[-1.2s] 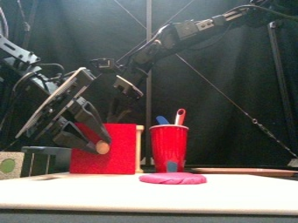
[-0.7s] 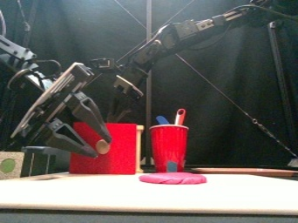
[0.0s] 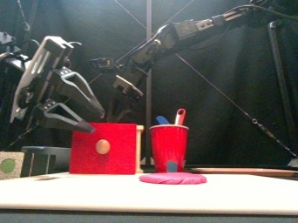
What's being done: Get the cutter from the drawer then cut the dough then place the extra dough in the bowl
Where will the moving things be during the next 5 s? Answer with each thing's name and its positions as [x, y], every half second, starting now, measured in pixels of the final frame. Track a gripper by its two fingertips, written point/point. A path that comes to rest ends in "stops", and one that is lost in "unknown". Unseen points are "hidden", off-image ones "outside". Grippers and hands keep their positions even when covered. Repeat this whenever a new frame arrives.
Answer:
left gripper: [103, 116]/[94, 131] [96, 97]/[91, 107] [89, 79]/[87, 85] [83, 69]/[82, 74] [79, 63]/[78, 68] [77, 64]/[76, 69] [77, 65]/[76, 70] [77, 66]/[76, 71] [76, 71]/[75, 75] [75, 77]/[74, 81] [74, 83]/[72, 87]
right gripper: [108, 126]/[112, 127] [106, 109]/[110, 111] [105, 98]/[109, 100] [106, 108]/[112, 110] [106, 117]/[111, 119] [102, 127]/[107, 128] [104, 135]/[110, 136] [105, 139]/[111, 140] [104, 133]/[110, 134] [103, 126]/[108, 126] [105, 112]/[110, 113]

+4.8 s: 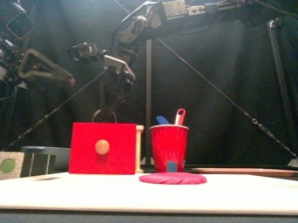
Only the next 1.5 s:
round metal cutter: [104, 130] [110, 108] [141, 99] [193, 114]
left gripper: [74, 80]/[73, 84] [73, 87]/[71, 91] [72, 91]/[71, 95] [81, 88]/[79, 92]
right gripper: [102, 121]/[107, 122] [109, 100]/[113, 101] [138, 91]/[143, 92] [187, 104]/[193, 104]

